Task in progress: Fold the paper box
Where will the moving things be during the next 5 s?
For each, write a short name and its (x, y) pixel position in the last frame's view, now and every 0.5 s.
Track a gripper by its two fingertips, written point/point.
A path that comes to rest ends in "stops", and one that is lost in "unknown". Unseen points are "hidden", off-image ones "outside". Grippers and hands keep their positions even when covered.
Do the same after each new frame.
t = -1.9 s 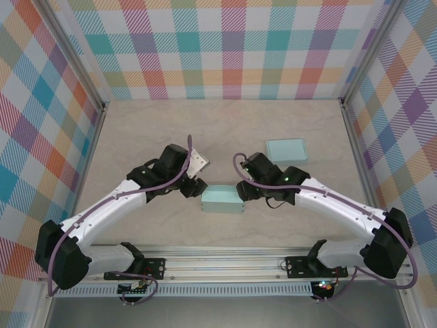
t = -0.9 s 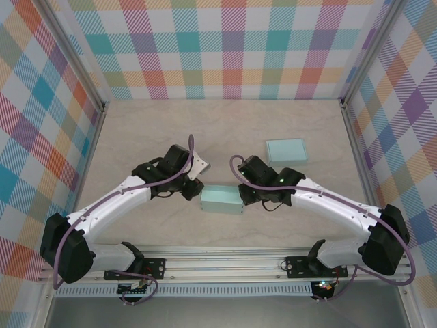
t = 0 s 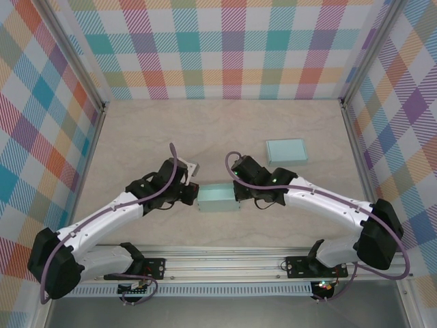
light blue paper box: (218, 197) (216, 194) (214, 193) (214, 193) (213, 193) (212, 194) (211, 196) (214, 192) (218, 179) (220, 173) (218, 175)
robot's left gripper: (197, 190)/(197, 190) (194, 187)/(194, 187) (193, 186)/(193, 186) (192, 185)/(192, 185) (192, 185)/(192, 185) (190, 184)/(190, 184) (189, 186)/(189, 186) (193, 178)/(193, 178) (201, 164)/(201, 164) (204, 163)/(204, 163) (200, 169)/(211, 173)
robot's right gripper: (240, 187)/(240, 187) (236, 183)/(236, 183) (234, 182)/(235, 182) (233, 183)/(234, 183) (233, 183)/(234, 183) (232, 183)/(232, 183) (231, 187)/(231, 187) (234, 180)/(235, 180) (240, 170)/(240, 170) stops

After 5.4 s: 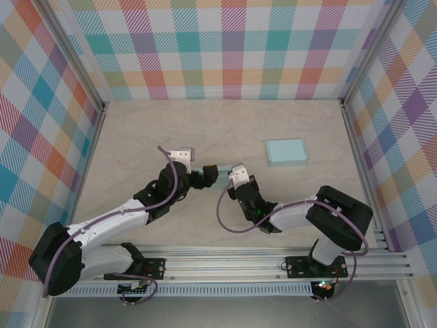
robot's left gripper: (191, 164)/(213, 165) (189, 170)/(208, 168) (193, 170)/(206, 167) (194, 170)/(204, 168) (195, 169)/(202, 167) (195, 169)/(200, 168) (195, 168)/(199, 167) (196, 168)/(198, 167) (195, 168)/(197, 167) (182, 168)/(200, 168) (197, 162)/(212, 178)
robot's right gripper: (235, 172)/(236, 172) (234, 172)/(234, 172) (230, 175)/(239, 171) (234, 168)/(250, 165) (230, 174)/(247, 175) (225, 172)/(244, 174) (218, 170)/(239, 172) (231, 170)/(237, 172) (234, 168)/(237, 169) (230, 169)/(240, 171) (235, 163)/(256, 167)

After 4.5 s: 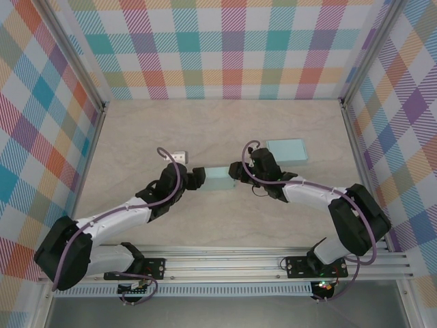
light blue paper box: (216, 178) (216, 178) (216, 178) (221, 171) (226, 164) (231, 156) stops
robot's left gripper: (182, 168)/(200, 168) (196, 161)/(212, 177) (207, 164)/(216, 183) (209, 170)/(212, 178) (219, 159)/(220, 168) (227, 150)/(228, 163) (220, 152)/(224, 174) (170, 143)/(193, 158) (130, 157)/(157, 157) (128, 164)/(154, 161) (135, 164)/(160, 163)
robot's right gripper: (230, 169)/(240, 171) (234, 163)/(255, 167) (263, 171)/(286, 176) (270, 179)/(293, 185) (274, 178)/(297, 185) (280, 180)/(304, 187) (281, 181)/(305, 187) (284, 172)/(310, 177) (281, 162)/(309, 163) (290, 158)/(318, 159) (292, 157)/(319, 159)

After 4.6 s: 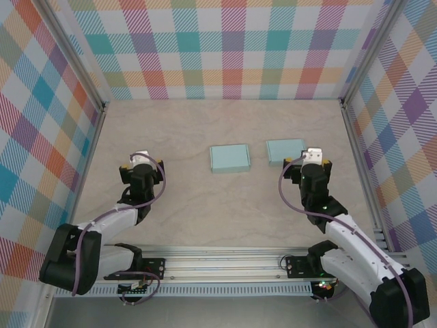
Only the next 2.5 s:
robot's left gripper: (128, 165)/(154, 161) (138, 164)/(162, 163) stops

